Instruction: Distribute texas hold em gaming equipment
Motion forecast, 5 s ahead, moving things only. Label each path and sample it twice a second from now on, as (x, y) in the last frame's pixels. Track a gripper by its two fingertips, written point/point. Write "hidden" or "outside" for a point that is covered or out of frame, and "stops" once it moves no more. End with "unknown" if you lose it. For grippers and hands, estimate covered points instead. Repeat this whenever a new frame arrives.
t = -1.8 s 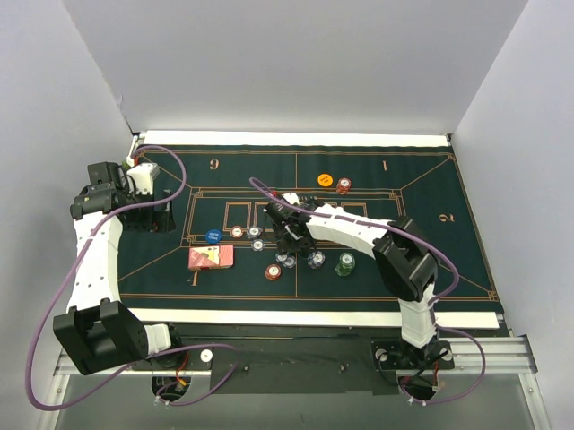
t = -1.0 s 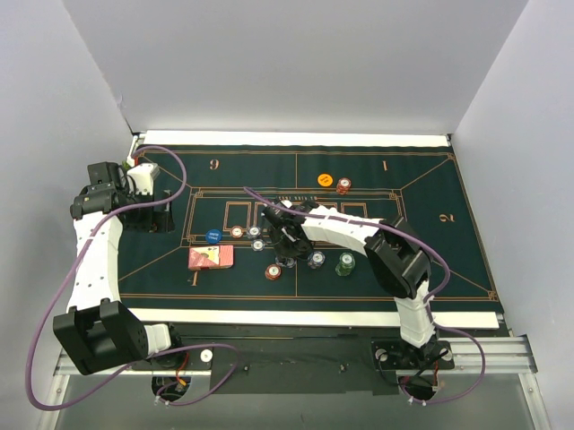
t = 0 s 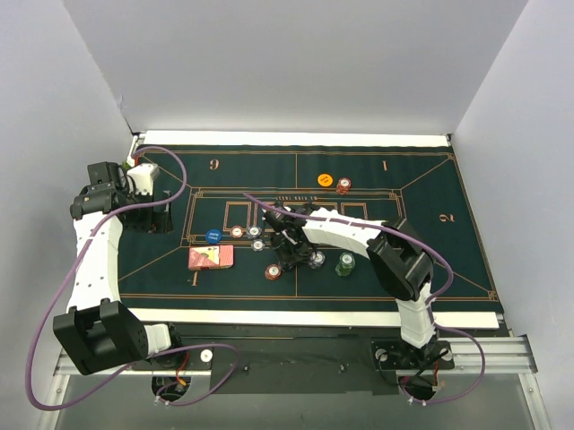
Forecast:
blue and white poker chip: (285, 262) (275, 255) (245, 243) stops
blue and white poker chip: (316, 260) (316, 260) (316, 260) (316, 260) (316, 260) (316, 260) (324, 260) (326, 260) (328, 260) hidden (328, 260)
blue and white poker chip: (316, 260) (316, 260) (316, 260) (316, 260) (316, 260) (316, 260) (325, 260) (332, 257) (338, 255) stops
blue and white poker chips: (316, 260) (316, 260) (316, 260) (316, 260) (316, 260) (316, 260) (315, 262) (322, 276) (325, 284) stops
right gripper: (282, 264)/(296, 262) (273, 260)/(286, 257) (252, 246)/(265, 246) (284, 240)/(304, 240) (298, 240)/(326, 239) (300, 252)/(328, 250) (303, 258)/(326, 256) (306, 258)/(326, 255) (306, 260)/(326, 256) (304, 267)/(329, 265) (300, 268)/(324, 264)

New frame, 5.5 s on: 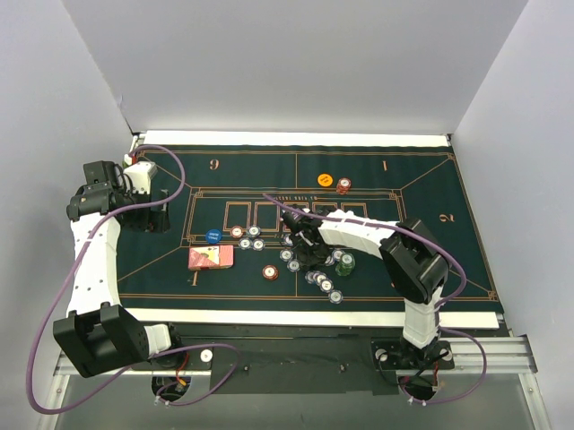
blue poker chip stack: hidden (305, 251) (305, 251) (305, 252) (323, 230) (346, 202) (365, 181) (364, 183) hidden (364, 183) (364, 183)
right gripper: (302, 263)/(319, 262) (300, 243)/(320, 242) (298, 245)/(318, 243) (296, 250)/(315, 248) (314, 228)/(332, 227) (338, 198)/(355, 199) (357, 176)/(373, 178) (353, 182)/(376, 184) (330, 207)/(358, 212) (325, 236)/(355, 237) (324, 250)/(351, 249)

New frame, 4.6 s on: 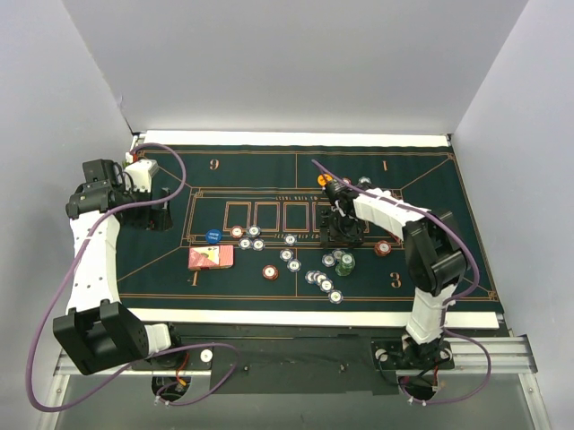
blue and white poker chip: (328, 260) (329, 260) (330, 262) (330, 261) (332, 260) (339, 258) (359, 252) (372, 248) hidden hidden (372, 248)
blue and white poker chip: (338, 254) (344, 255) (359, 256) (371, 258) stops
right gripper: (324, 244)/(354, 244) (329, 250)/(355, 248) (339, 246)/(361, 244) (331, 242)/(356, 240) (326, 249)/(349, 247) (329, 251)/(351, 249) (348, 243)/(373, 244) (356, 242)/(383, 244) (342, 254)/(369, 254) (332, 263)/(359, 262) (332, 267)/(357, 264)

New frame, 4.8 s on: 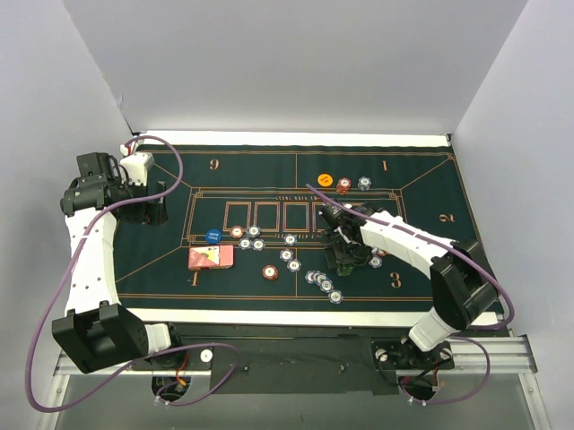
right gripper: (331, 267)/(358, 264) (333, 266)/(356, 264) (335, 265)/(355, 263) (333, 262)/(353, 261) (290, 224)/(308, 222) (264, 235)/(282, 233) (248, 246)/(269, 242) (262, 241)/(287, 237) (297, 243)/(323, 241) (329, 260)/(357, 259) (330, 265)/(357, 264)

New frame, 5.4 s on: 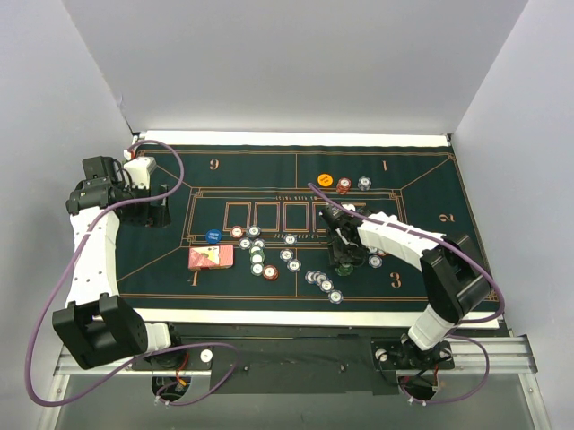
green poker chip stack: (344, 266) (344, 266) (344, 267) (344, 267) (344, 267) (344, 267) (344, 267) (345, 267) (363, 272) (374, 275) (380, 278)
left gripper: (164, 223)/(164, 185) (164, 223)/(164, 186) (164, 224)/(164, 186) (165, 224)/(166, 186) (165, 224)/(166, 186) (165, 224)/(166, 186) (168, 231)/(169, 193) (174, 245)/(179, 208) (172, 244)/(179, 206) (184, 258)/(193, 225) (193, 270)/(204, 238)
right gripper: (334, 264)/(354, 263) (346, 236)/(366, 236) (358, 207)/(377, 208) (376, 181)/(394, 186) (375, 180)/(398, 186) (345, 207)/(372, 212) (328, 261)/(359, 263) (331, 263)/(358, 268) (354, 267)/(376, 279) (355, 254)/(378, 266) (351, 241)/(374, 249)

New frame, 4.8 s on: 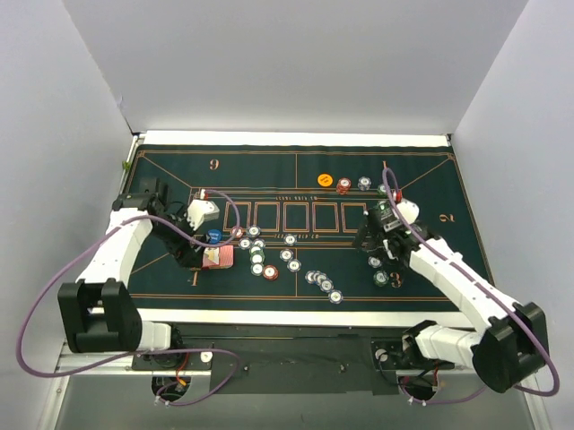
red playing card box: (211, 257) (211, 257) (212, 257) (215, 260) (218, 260) (230, 234) (237, 228) (241, 230) (237, 230) (231, 222) (229, 216)
left gripper: (193, 268)/(203, 238) (195, 273)/(205, 237) (198, 273)/(208, 240) (202, 274)/(209, 246) (207, 274)/(211, 248) (219, 248)/(224, 222) (225, 242)/(230, 217) (229, 243)/(235, 219) (231, 238)/(236, 215) (222, 233)/(226, 211) (215, 232)/(218, 210)
right gripper: (355, 245)/(379, 256) (343, 232)/(363, 236) (337, 230)/(358, 233) (335, 229)/(355, 234) (319, 231)/(344, 239) (275, 228)/(295, 241) (260, 224)/(273, 238) (252, 221)/(261, 233) (249, 218)/(249, 229) (244, 214)/(247, 225) (240, 211)/(251, 223)

